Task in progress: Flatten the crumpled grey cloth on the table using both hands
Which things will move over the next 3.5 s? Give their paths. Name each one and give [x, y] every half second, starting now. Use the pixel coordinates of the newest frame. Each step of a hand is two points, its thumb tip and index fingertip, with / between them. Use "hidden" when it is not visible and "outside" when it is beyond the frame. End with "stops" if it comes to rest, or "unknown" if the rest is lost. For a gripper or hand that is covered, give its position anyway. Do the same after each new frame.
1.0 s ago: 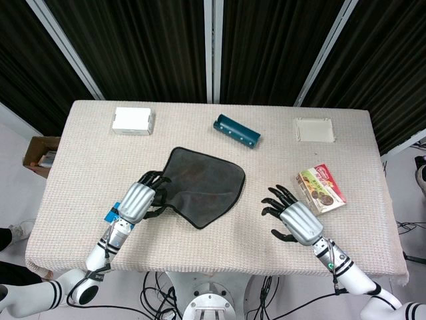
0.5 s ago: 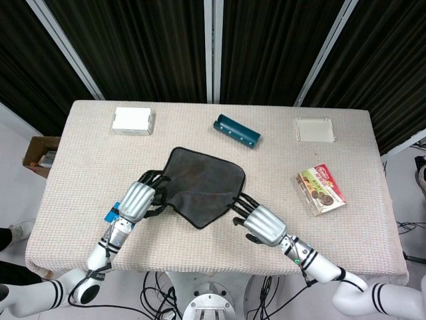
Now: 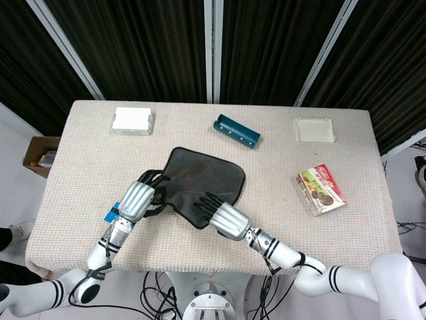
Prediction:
dark grey cloth: [201, 187] [201, 185] [200, 184] [201, 186] [202, 195] [205, 203] [207, 207] [207, 207]
left robot hand: [165, 205]/[170, 179] [164, 204]/[168, 179] [163, 204]/[167, 178] [161, 206]/[165, 180] [160, 224]/[167, 197] [161, 237]/[167, 211] [163, 242]/[167, 216] [163, 243]/[168, 218]
right robot hand: [216, 230]/[202, 218] [203, 224]/[194, 216] [200, 220]/[192, 213] [210, 224]/[203, 215] [236, 230]/[229, 223] [243, 241]/[236, 234] [249, 247]/[236, 236] [254, 248]/[234, 231]

